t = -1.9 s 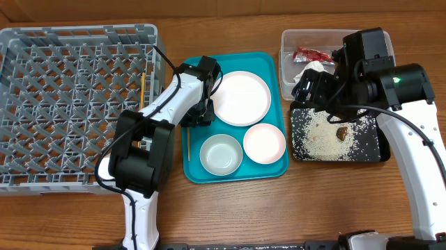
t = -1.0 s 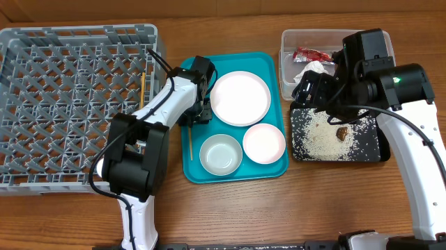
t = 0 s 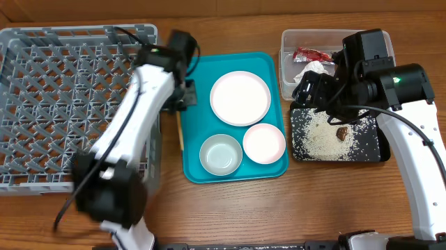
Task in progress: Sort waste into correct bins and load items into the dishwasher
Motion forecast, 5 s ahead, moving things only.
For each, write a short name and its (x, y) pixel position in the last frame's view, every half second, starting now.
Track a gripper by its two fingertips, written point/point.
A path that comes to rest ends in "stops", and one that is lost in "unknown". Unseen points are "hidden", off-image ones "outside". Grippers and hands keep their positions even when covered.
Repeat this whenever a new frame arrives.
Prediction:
wooden chopstick: (178, 114) (141, 111) (140, 125) hidden (141, 125) (141, 125) hidden (141, 125) stops
robot's left gripper: (174, 106)/(175, 106) (132, 102)/(135, 101) (138, 112)/(142, 112) (184, 111)/(198, 113) (201, 149)/(214, 151) (202, 161)/(211, 161) (183, 144)/(196, 144) (186, 149)/(198, 149) (187, 150)/(198, 150) (189, 152)/(197, 152) (191, 153)/(191, 153)

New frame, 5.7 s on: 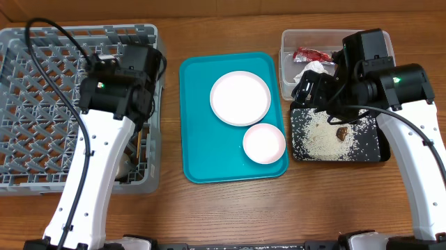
grey bowl: hidden (93, 89) (103, 85) (106, 86) (109, 87) (105, 90) (90, 92) (90, 92) (96, 95) (102, 100) (107, 106)
robot's left gripper: (95, 109)/(95, 109) (84, 94)/(84, 94) (92, 86)/(92, 86) (97, 82)/(97, 82) (99, 87)/(99, 87) (94, 88)/(94, 88) (77, 90)/(77, 90) (79, 91)/(79, 91) (84, 92)/(84, 92) (88, 98)/(96, 101) (81, 101)/(111, 108)

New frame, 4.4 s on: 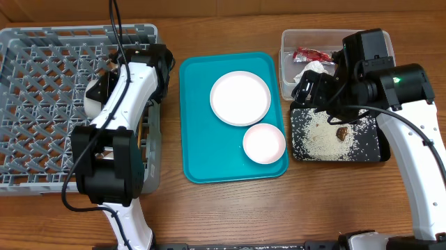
grey bowl: (101, 99) (106, 105) (113, 111) (120, 117) (124, 120) stops
pink bowl: (264, 144) (264, 144) (264, 144) (264, 144) (264, 144) (264, 144) (264, 144) (264, 144) (237, 136) (169, 116) (103, 115)
robot's left gripper: (88, 96)/(95, 99) (85, 101)/(107, 107) (70, 98)/(104, 100) (68, 103)/(106, 101) (105, 75)/(153, 75) (204, 80)/(229, 84) (238, 122)/(257, 123) (236, 130)/(249, 131) (239, 143)/(239, 143) (177, 112)/(178, 112) (63, 144)/(63, 144)

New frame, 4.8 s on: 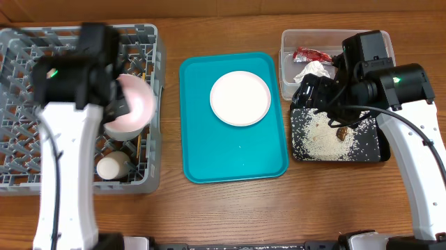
pink bowl: (128, 103) (64, 132) (23, 122) (17, 118) (11, 113) (11, 112) (25, 111) (29, 112) (38, 112) (49, 115) (60, 118)
robot's left gripper: (94, 118)/(95, 118) (30, 152)/(30, 152) (10, 134)/(10, 134) (1, 140)/(1, 140) outside outside (13, 117)/(13, 117) (12, 117)/(13, 117) (29, 116)/(32, 116) (51, 115)/(58, 115) (61, 116)/(84, 115)

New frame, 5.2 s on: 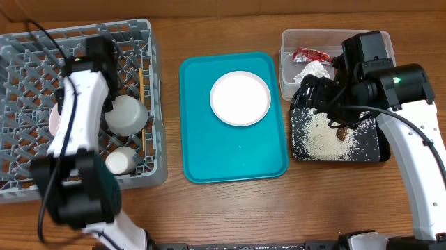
pale pink plate: (240, 99) (240, 99) (240, 99) (240, 99) (240, 99) (240, 99) (240, 99) (238, 97) (228, 91) (217, 85) (172, 86)
robot's left gripper: (60, 113)/(88, 108) (54, 120)/(54, 120) (53, 131)/(53, 131) (51, 119)/(52, 118) (69, 118)/(69, 117) (67, 107)/(71, 103) (148, 80)/(162, 78) (207, 97)/(222, 94) (210, 104)/(214, 103) (202, 106)/(202, 106) (146, 82)/(146, 82)

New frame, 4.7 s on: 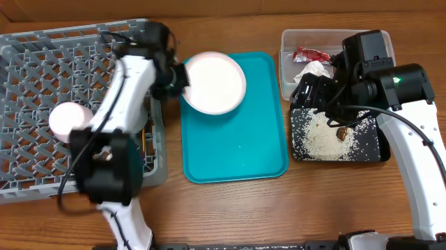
pale pink plate: (213, 83) (145, 88) (88, 92) (61, 88) (62, 77) (83, 69) (106, 63) (120, 63) (127, 66) (132, 70) (136, 72)
robot's left gripper: (183, 90)/(183, 90) (118, 91)/(118, 91) (43, 112)/(43, 112) (10, 101)/(10, 101) (14, 95)/(14, 95) (45, 80)/(46, 80) (65, 68)/(65, 68) (89, 62)/(89, 62) (94, 72)/(94, 72) (99, 75)/(99, 75) (99, 79)/(113, 75)

